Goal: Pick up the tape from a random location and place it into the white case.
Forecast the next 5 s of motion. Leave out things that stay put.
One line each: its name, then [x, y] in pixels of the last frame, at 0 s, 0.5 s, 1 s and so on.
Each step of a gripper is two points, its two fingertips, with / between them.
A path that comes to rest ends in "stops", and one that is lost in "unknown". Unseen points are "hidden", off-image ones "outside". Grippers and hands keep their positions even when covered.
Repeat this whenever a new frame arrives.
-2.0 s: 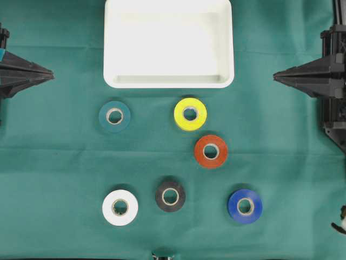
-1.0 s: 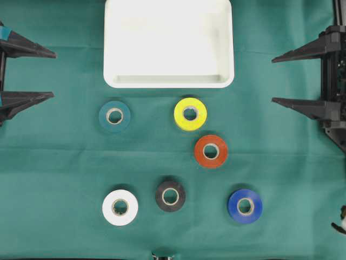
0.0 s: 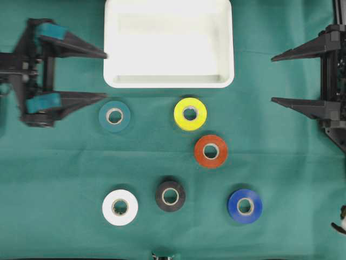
robot's left gripper: [111, 54]/[108, 104] [180, 61]/[177, 112] [203, 62]/[201, 114] [203, 73]/[202, 120] [202, 83]/[201, 127] [202, 88]/[200, 132] [202, 88]/[200, 132] [196, 100]/[195, 139] [196, 108]/[194, 144] [191, 110]/[190, 144] [190, 110]/[189, 144]
robot's right gripper: [278, 104]/[275, 55] [278, 104]/[275, 54] [278, 104]/[275, 55] [278, 104]/[275, 55] [277, 105]/[274, 56] [277, 105]/[274, 56] [276, 105]/[274, 56] [274, 106]/[272, 57] [272, 106]/[270, 58] stops

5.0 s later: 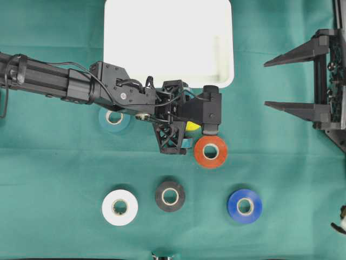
yellow tape roll: [190, 114] [190, 114] [189, 115] [189, 114] [188, 113] [188, 107] [184, 96] [184, 93] [184, 91] [180, 55] [173, 17]
robot's left gripper: [190, 110]/[189, 144] [189, 119]/[188, 138] [188, 125]/[188, 133] [188, 126]/[188, 135] [191, 120]/[190, 130] [193, 114]/[192, 125] [191, 101]/[190, 114] [189, 100]/[188, 113] [189, 100]/[188, 113] [186, 66]/[187, 78] [172, 8]/[174, 20]

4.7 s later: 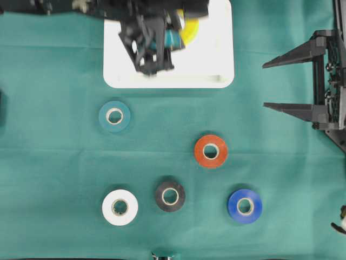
yellow tape roll: [177, 25] [170, 11] [163, 6] [160, 21] [158, 35] [159, 37] stops
robot's left gripper: [181, 30]/[183, 42] [169, 8]/[172, 19] [169, 10]/[171, 21] [162, 26]/[164, 36] [164, 44]/[167, 52] [162, 34]/[170, 61] [161, 25]/[170, 58] outside/[171, 32] outside/[168, 29] [167, 19]/[171, 65] [162, 59]/[160, 106]

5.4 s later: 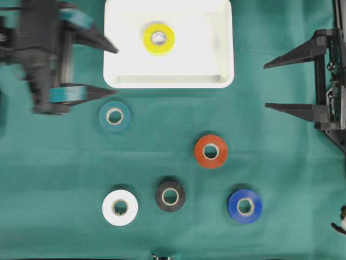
robot's left gripper: [114, 47]/[112, 97] [81, 53]/[79, 100] [79, 59]/[77, 104] stops
robot's right gripper: [270, 108]/[267, 62] [269, 110]/[267, 64] [268, 113]/[265, 68] [267, 113]/[264, 69] [268, 120]/[264, 77] [287, 172]/[270, 130] [296, 186]/[275, 146] [284, 191]/[264, 151] [266, 213]/[245, 173] [260, 220]/[238, 181] [260, 219]/[239, 180]

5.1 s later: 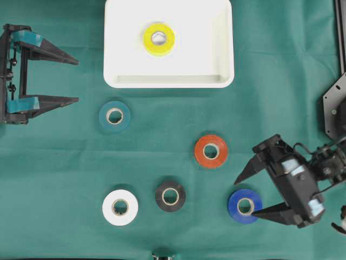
robot's right gripper: [259, 219]/[239, 180] [254, 215]/[239, 177] [258, 218]/[242, 180] [257, 218]/[242, 180] [252, 219]/[237, 182] [248, 215]/[236, 180] [245, 213]/[234, 180] [245, 213]/[233, 179] [240, 202]/[236, 189] [239, 203]/[235, 190] [241, 207]/[237, 194]

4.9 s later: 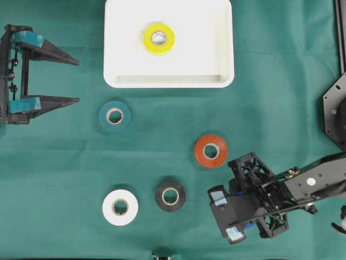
blue tape roll: [245, 209] [255, 213] [262, 212] [262, 212] [262, 212] [262, 212] [259, 200] [237, 136] [232, 67] [238, 28] [240, 19]
robot's right gripper: [241, 206]/[236, 193] [250, 209]/[246, 194] [258, 209]/[253, 193] [258, 209]/[253, 193] [258, 209]/[253, 193] [258, 209]/[254, 193] [254, 196]/[250, 180] [228, 132]/[228, 116] [226, 55]/[230, 40] [239, 12]/outside [233, 11]/outside

